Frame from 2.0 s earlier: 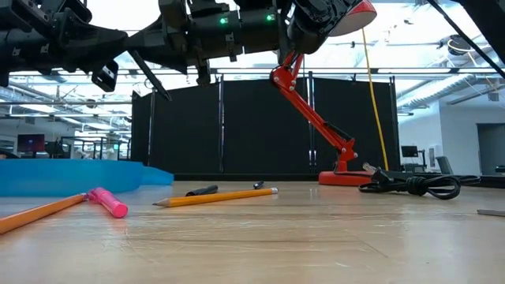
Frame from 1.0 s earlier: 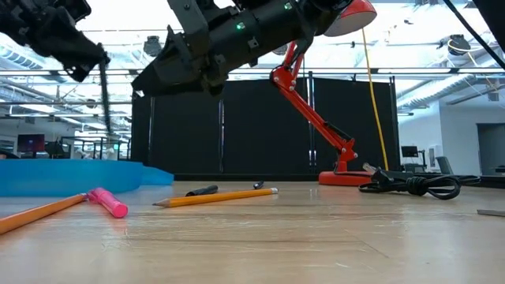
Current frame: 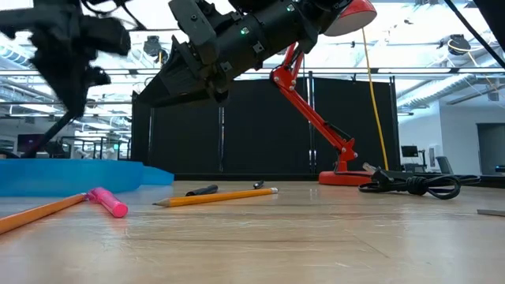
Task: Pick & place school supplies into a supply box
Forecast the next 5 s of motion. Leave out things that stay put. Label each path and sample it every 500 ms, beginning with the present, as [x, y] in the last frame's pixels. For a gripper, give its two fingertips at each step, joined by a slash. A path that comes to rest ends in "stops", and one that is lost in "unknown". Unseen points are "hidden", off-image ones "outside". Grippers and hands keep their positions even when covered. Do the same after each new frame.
robot's left gripper: [79, 117]/[76, 116] [74, 151]/[71, 150] [65, 163]/[60, 161] [74, 163]/[60, 160] [78, 138]/[62, 132] [120, 41]/[110, 27] [122, 16]/outside outside outside stops
robot's right gripper: [137, 85]/[144, 91] [137, 85]/[144, 91] [137, 85]/[144, 91] [137, 85]/[144, 91] [137, 85]/[144, 91] [142, 89]/[150, 95] [173, 114]/[182, 117] [218, 129]/[227, 129] [220, 135]/[231, 138] [217, 141]/[232, 145] [226, 155]/[243, 161]

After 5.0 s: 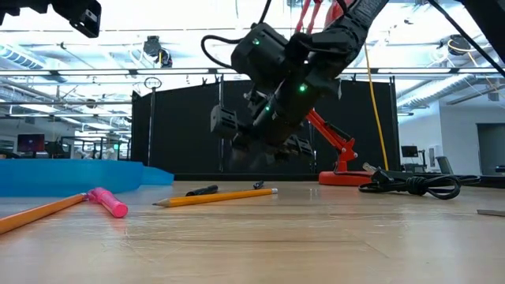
black capped pen: [259, 185] [259, 185] [259, 185] [258, 185] [252, 184] [244, 183] [229, 168] [211, 128] [197, 77] [182, 31] [171, 10]
robot's right gripper: [226, 155]/[243, 161] [235, 157]/[252, 161] [244, 164]/[261, 167] [242, 181]/[260, 183] [254, 190]/[256, 191] [239, 177]/[241, 177] [224, 161]/[226, 162] [212, 119]/[214, 120] [193, 62]/[195, 63] [187, 37]/[189, 38] outside

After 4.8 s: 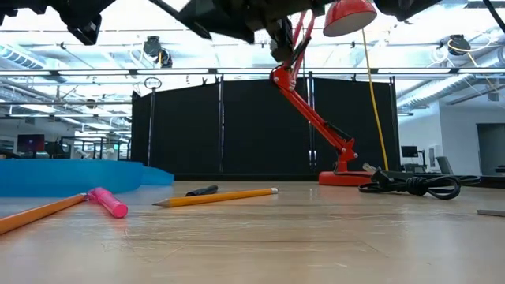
black capped pen: [175, 13] [164, 5] [155, 1] [151, 2] [148, 4] [147, 6] [145, 22] [150, 44] [124, 79] [76, 100] [42, 128]
robot's left gripper: outside outside outside outside outside outside outside [136, 14]/[133, 9] [123, 46]/[121, 42] [93, 50]/[91, 47] [68, 117]/[67, 117]
robot's right gripper: [177, 7]/[179, 9] outside outside outside outside/[148, 1] [146, 1]/[147, 4] [144, 15]/[145, 17] [149, 35]/[152, 39] [151, 29]/[159, 39] [153, 31]/[161, 38] [148, 56]/[155, 61]

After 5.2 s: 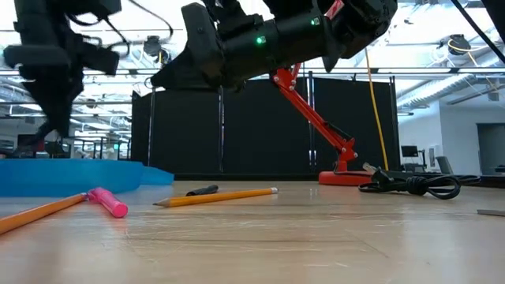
robot's left gripper: [61, 134]/[60, 134] [78, 143]/[76, 144] [93, 141]/[90, 142] [111, 126]/[113, 128] [128, 93]/[133, 88] [121, 52]/[119, 38] [113, 32]/[110, 18] [123, 26]/[122, 14] [130, 22]/[129, 12] [143, 34]/[144, 28] [151, 43]/[154, 40]
robot's right gripper: [150, 67]/[157, 72] [153, 71]/[159, 74] [171, 85]/[178, 86] [160, 61]/[167, 64] [154, 8]/[164, 15] [156, 20]/[167, 26] [185, 100]/[191, 102] [237, 81]/[236, 86] [244, 98]/[242, 101] [248, 104]/[246, 107] [260, 134]/[254, 139]

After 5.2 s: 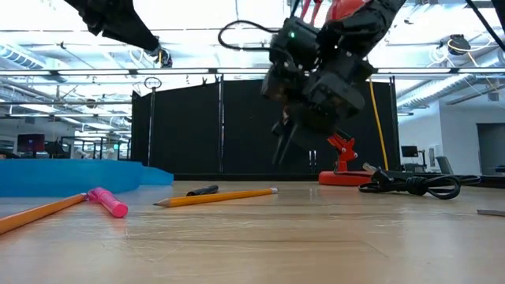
black pen: [202, 191] [202, 191] [204, 191] [166, 189] stops
yellow pencil: [215, 197] [215, 197] [222, 197] [207, 193] [199, 193] [184, 190] stops
robot's left gripper: [153, 47]/[157, 45] [156, 54]/[161, 53] [157, 57]/[162, 56] [157, 57]/[162, 56] [157, 57]/[162, 56] [159, 55]/[164, 53] [163, 52]/[168, 50] stops
robot's right gripper: [269, 151]/[264, 155] [270, 170]/[264, 172] [268, 180]/[263, 182] [270, 182]/[269, 183] [267, 175]/[267, 175] [256, 142]/[256, 143] [248, 132]/[248, 132] [228, 105]/[228, 105] [217, 89]/[217, 89] [215, 101]/[215, 103] [215, 127]/[214, 132]

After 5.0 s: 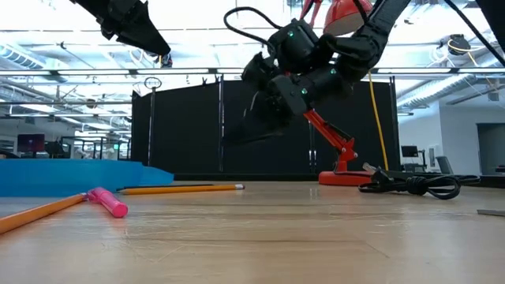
yellow pencil: [181, 189] [178, 189] [176, 189] [174, 189] [171, 190] [169, 191] stops
robot's right gripper: [215, 127]/[214, 132] [223, 156]/[222, 159] [225, 185]/[224, 184] [231, 195]/[230, 194] [230, 199]/[230, 199] [230, 179]/[230, 179] [227, 152]/[227, 152] [213, 132]/[213, 133] [213, 156]/[212, 157] [224, 159]/[224, 159] [221, 183]/[221, 183]

